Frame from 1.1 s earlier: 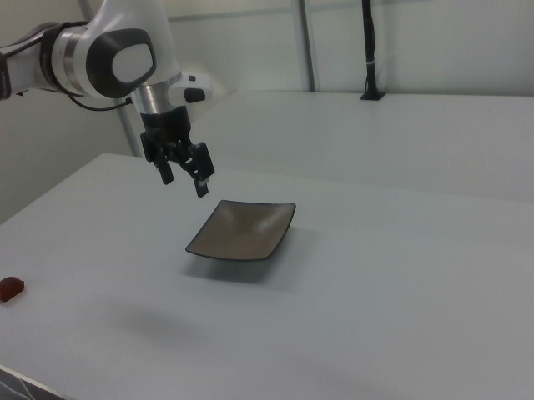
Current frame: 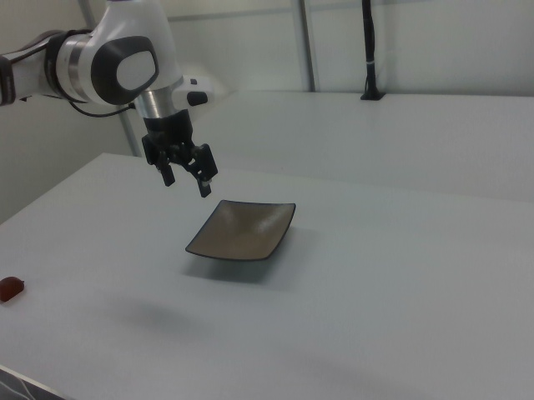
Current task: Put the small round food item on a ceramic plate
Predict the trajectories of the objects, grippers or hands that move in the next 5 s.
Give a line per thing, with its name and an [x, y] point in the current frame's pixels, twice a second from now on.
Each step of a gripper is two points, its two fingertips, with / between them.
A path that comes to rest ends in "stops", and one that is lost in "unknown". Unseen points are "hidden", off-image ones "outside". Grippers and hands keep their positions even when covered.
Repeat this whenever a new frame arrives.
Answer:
small reddish-brown food item: [10, 288] [10, 288] [10, 288] [10, 288] [10, 288] [15, 282] [31, 263] [46, 245] [112, 229] [172, 219] [206, 225]
gripper: [206, 195]/[173, 185] [152, 194]/[119, 184] [79, 211]/[49, 200] [36, 244]/[7, 234] [16, 277]/outside [21, 292]/[0, 287] [21, 281]/[9, 279] [53, 248]/[40, 248] [114, 235]/[100, 237] [192, 221]/[178, 221] [245, 218]/[233, 217]

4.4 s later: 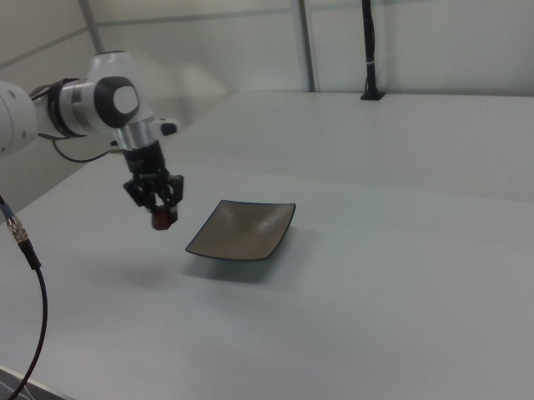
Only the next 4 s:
small reddish-brown food item: [163, 217] [197, 224] [230, 230] [259, 235] stops
gripper: [174, 222]/[160, 223] [231, 217]/[218, 216] [265, 230]/[251, 227] [264, 216]/[237, 209] [211, 213]/[182, 208] [187, 218]/[158, 213] [183, 207]/[151, 197] [190, 205]/[157, 195] [195, 203]/[163, 192]

